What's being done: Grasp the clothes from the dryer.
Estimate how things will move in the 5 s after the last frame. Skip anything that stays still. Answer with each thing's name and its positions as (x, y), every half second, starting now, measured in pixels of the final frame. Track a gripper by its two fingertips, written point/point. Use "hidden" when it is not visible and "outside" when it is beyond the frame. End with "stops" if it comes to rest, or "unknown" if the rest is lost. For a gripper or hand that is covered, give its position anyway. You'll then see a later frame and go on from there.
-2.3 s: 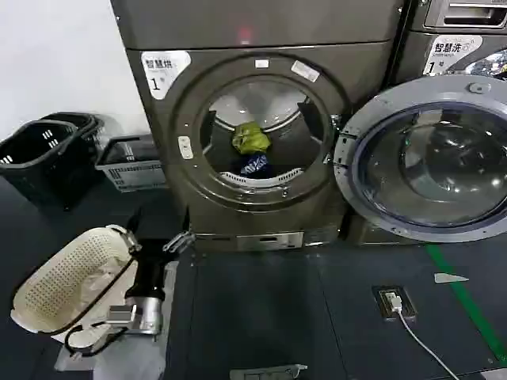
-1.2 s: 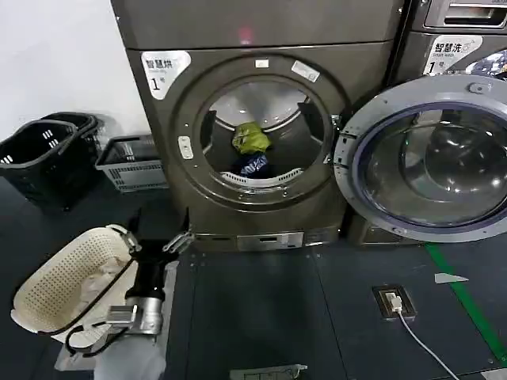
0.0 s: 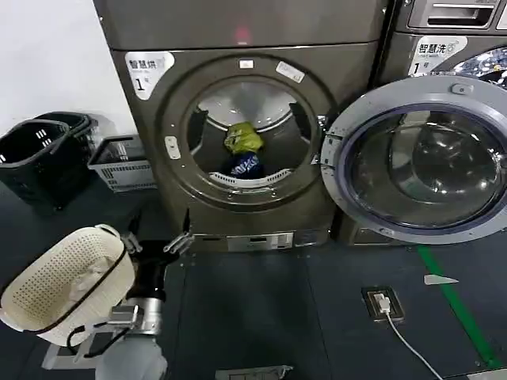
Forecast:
dark blue garment: (246, 167) (241, 167) (238, 168) (234, 168) (230, 168) (227, 168) (222, 169) (215, 169) (208, 169) (204, 169) (202, 169)

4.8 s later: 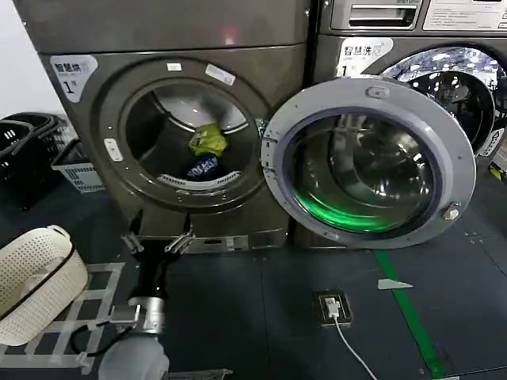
dark blue garment: (203, 169) (202, 169) (200, 170) (200, 174) (200, 180) (200, 187) (200, 192) (200, 198) (199, 203) (199, 209) (199, 209)
black two-finger gripper: (142, 208)/(189, 211) (142, 209)/(188, 212) (142, 209)/(188, 213) (140, 208)/(187, 208) (139, 208)/(186, 207) (139, 207)/(186, 207) (139, 208)/(185, 210) (138, 207)/(185, 207) (138, 205)/(184, 205) (137, 203)/(183, 203) (148, 187)/(190, 185)

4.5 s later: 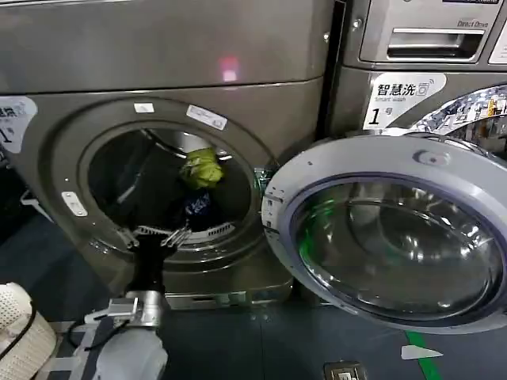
black two-finger gripper: (137, 203)/(183, 203) (148, 187)/(190, 185) (160, 175)/(197, 175) (173, 168)/(203, 175) (186, 161)/(210, 176) (199, 165)/(211, 192) (204, 172)/(210, 200) (207, 180)/(208, 204) (208, 191)/(209, 213) (211, 202)/(212, 215) (214, 195)/(216, 204)

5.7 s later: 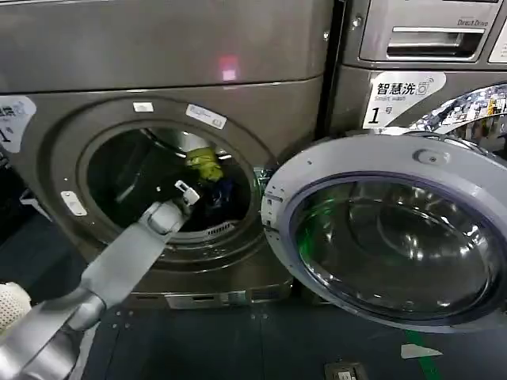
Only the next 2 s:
dark blue garment: (215, 203) (199, 188) (185, 176) (179, 179) (179, 179)
black two-finger gripper: (219, 184)/(222, 189) (191, 159)/(195, 162) (163, 139)/(168, 139) (156, 141)/(161, 141) (155, 142)/(160, 142)

